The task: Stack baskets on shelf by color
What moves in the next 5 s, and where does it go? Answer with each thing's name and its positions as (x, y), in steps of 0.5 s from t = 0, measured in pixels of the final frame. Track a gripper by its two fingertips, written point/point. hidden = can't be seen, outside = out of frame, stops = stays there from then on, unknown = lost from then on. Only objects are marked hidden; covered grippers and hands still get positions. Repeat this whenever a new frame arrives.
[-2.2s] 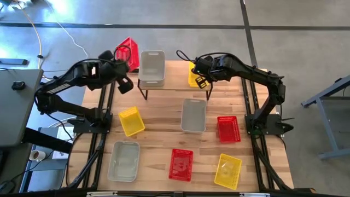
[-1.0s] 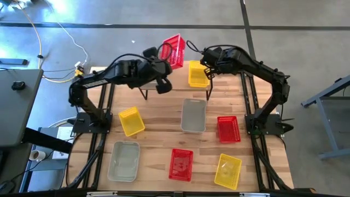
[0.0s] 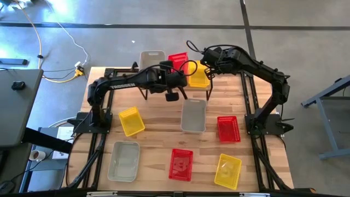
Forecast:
red plastic basket: (178, 67) (177, 67) (177, 68) (177, 68) (177, 69) (177, 72) (177, 73) stops
robot's left gripper: (174, 78)/(174, 78) (174, 77)/(174, 77) (173, 77)/(173, 77) (175, 78)/(175, 78) (174, 78)/(174, 78) (174, 80)/(174, 80) (175, 82)/(175, 83) (175, 81)/(175, 83) (176, 81)/(177, 86) (175, 81)/(175, 86) (168, 75)/(169, 81)
robot's right gripper: (220, 66)/(222, 65) (220, 66)/(222, 65) (220, 66)/(222, 65) (220, 66)/(222, 65) (220, 66)/(222, 65) (219, 67)/(222, 65) (219, 67)/(222, 66) (219, 67)/(222, 66) (219, 67)/(222, 66) (216, 71)/(218, 70) (212, 84)/(214, 83)

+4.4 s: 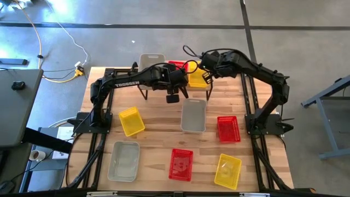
yellow plastic basket: (228, 172) (228, 172) (228, 172) (228, 172) (228, 172) (228, 172) (228, 172) (228, 172) (227, 170) (224, 159) (215, 131)
robot's left gripper: (175, 81)/(176, 86) (170, 76)/(170, 82) (163, 71)/(164, 77) (161, 69)/(162, 75) (162, 73)/(163, 79) (162, 73)/(164, 78) (164, 71)/(166, 77) stops
robot's right gripper: (217, 70)/(219, 69) (213, 80)/(215, 79) (209, 107)/(211, 105) (215, 140)/(217, 138) (221, 168)/(224, 162) (221, 186)/(224, 179) (222, 190)/(224, 184) (225, 190)/(227, 185) (227, 186)/(227, 186) (222, 175)/(222, 175) (213, 146)/(213, 146)

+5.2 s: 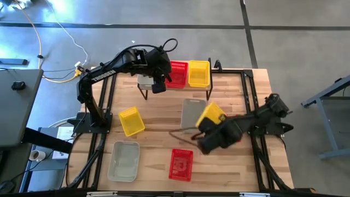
yellow plastic basket: (209, 118) (202, 91) (200, 72) (199, 65) (198, 64) (199, 66) (200, 66) (200, 68) stops
robot's left gripper: (164, 71)/(165, 77) (159, 74)/(160, 80) stops
robot's right gripper: (208, 133)/(208, 133) (203, 106)/(203, 106) (205, 91)/(205, 91) (206, 79)/(206, 79) (205, 76)/(205, 76) (206, 77)/(206, 77) (207, 77)/(207, 77) (206, 78)/(206, 75) (208, 78)/(208, 74) (210, 62)/(211, 59) (208, 47)/(210, 45)

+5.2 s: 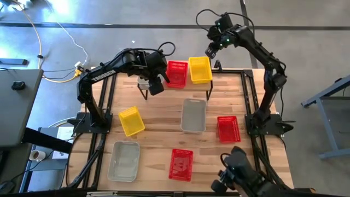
robot's left gripper: (156, 75)/(158, 80) (156, 75)/(158, 80) (156, 75)/(158, 80) (152, 78)/(154, 84) (148, 90)/(150, 95) (144, 104)/(145, 110) (145, 115)/(146, 121) (148, 116)/(149, 122) (148, 116)/(148, 122) (149, 114)/(151, 120) (148, 119)/(150, 124)
robot's right gripper: (208, 49)/(209, 47) (206, 56)/(207, 54) (207, 61)/(208, 59) (212, 57)/(214, 55) (220, 52)/(222, 50) (220, 63)/(222, 61) (214, 92)/(216, 90) (212, 112)/(213, 109) (207, 124)/(209, 121) (205, 132)/(206, 129) (198, 153)/(199, 147)

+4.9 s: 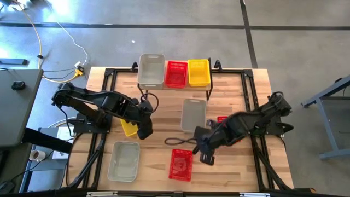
red plastic basket: (181, 165) (181, 165) (181, 165) (181, 165) (181, 165) (181, 162) (180, 159) (179, 152) (176, 128) (178, 100) (181, 72)
robot's left gripper: (148, 120)/(150, 125) (148, 116)/(151, 121) (149, 114)/(151, 119) (149, 115)/(151, 120) (149, 114)/(150, 120) (149, 114)/(150, 120) (149, 114)/(149, 120) (147, 110)/(147, 116) (139, 100)/(140, 106) (136, 96)/(137, 102) (136, 95)/(137, 101)
robot's right gripper: (199, 149)/(201, 143) (194, 158)/(197, 153) (190, 159)/(194, 157) (188, 161)/(193, 160) (189, 165)/(194, 164) (191, 164)/(191, 164) (191, 162)/(191, 162) (187, 146)/(187, 146) (182, 126)/(182, 126) (187, 94)/(187, 94) (193, 69)/(193, 69)

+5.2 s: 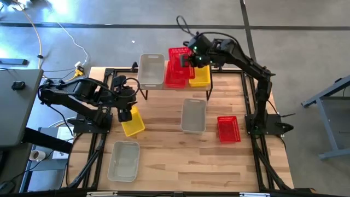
red plastic basket: (181, 63) (177, 64) (176, 67) (176, 70) (176, 72) stops
robot's left gripper: (136, 95)/(137, 101) (136, 95)/(137, 102) (136, 95)/(137, 102) (136, 95)/(137, 102) (136, 95)/(137, 101) (136, 95)/(137, 101) (136, 95)/(137, 102) (132, 97)/(133, 103) (129, 108)/(131, 114) (123, 126)/(123, 132) (116, 138)/(116, 145)
robot's right gripper: (190, 63)/(190, 63) (186, 67)/(186, 67) (187, 71)/(187, 71) (185, 71)/(185, 71) (184, 73)/(184, 73) (184, 71)/(186, 71) (182, 68)/(185, 69) (182, 77)/(185, 76) (186, 95)/(189, 93) (185, 107)/(187, 104) (185, 115)/(188, 111)

